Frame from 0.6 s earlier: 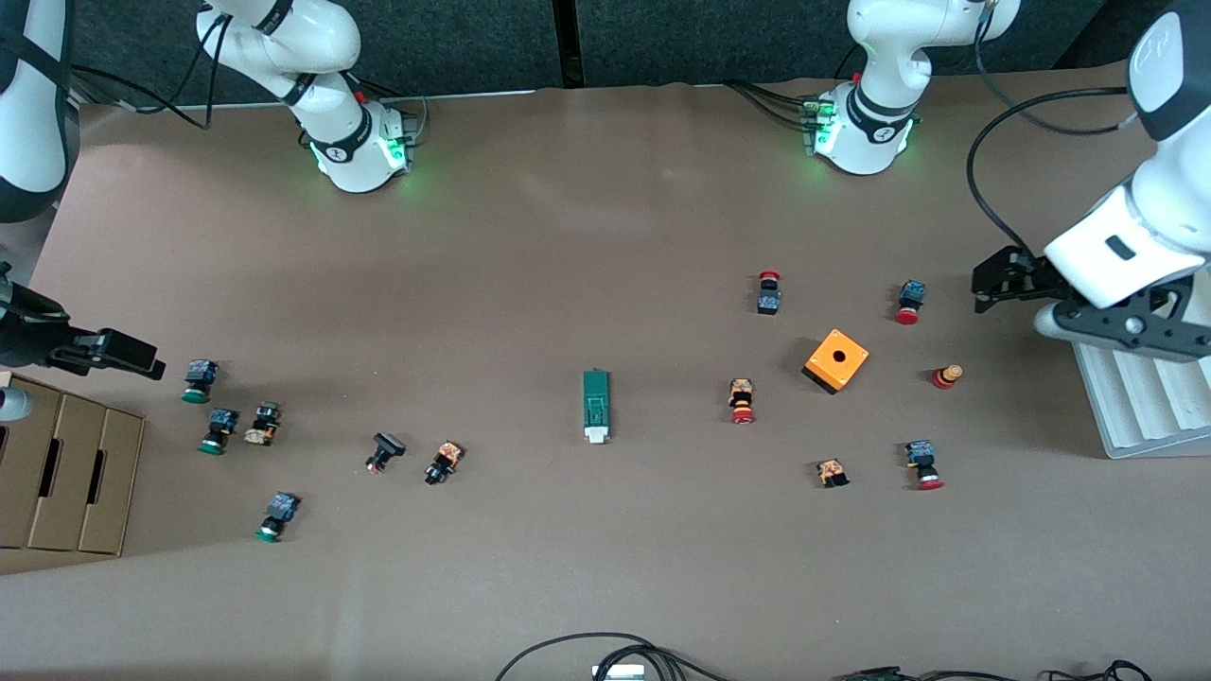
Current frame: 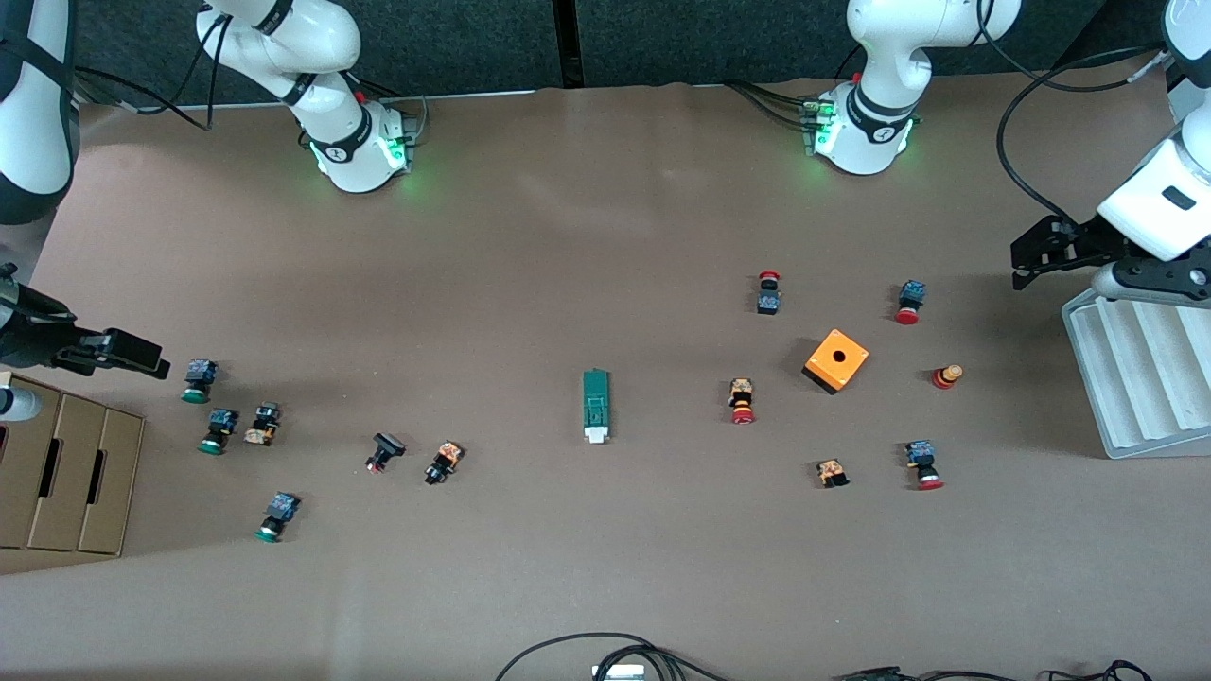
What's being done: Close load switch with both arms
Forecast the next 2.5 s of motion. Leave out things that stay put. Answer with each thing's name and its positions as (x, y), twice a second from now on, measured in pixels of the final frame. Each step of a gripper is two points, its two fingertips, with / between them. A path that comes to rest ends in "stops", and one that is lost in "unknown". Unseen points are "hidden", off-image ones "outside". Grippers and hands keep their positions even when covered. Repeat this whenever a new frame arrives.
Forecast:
robot's right gripper: (97, 369)/(164, 373) (95, 370)/(164, 371) (94, 370)/(163, 369) (80, 348)/(152, 347) (104, 346)/(175, 343) (103, 343)/(174, 340)

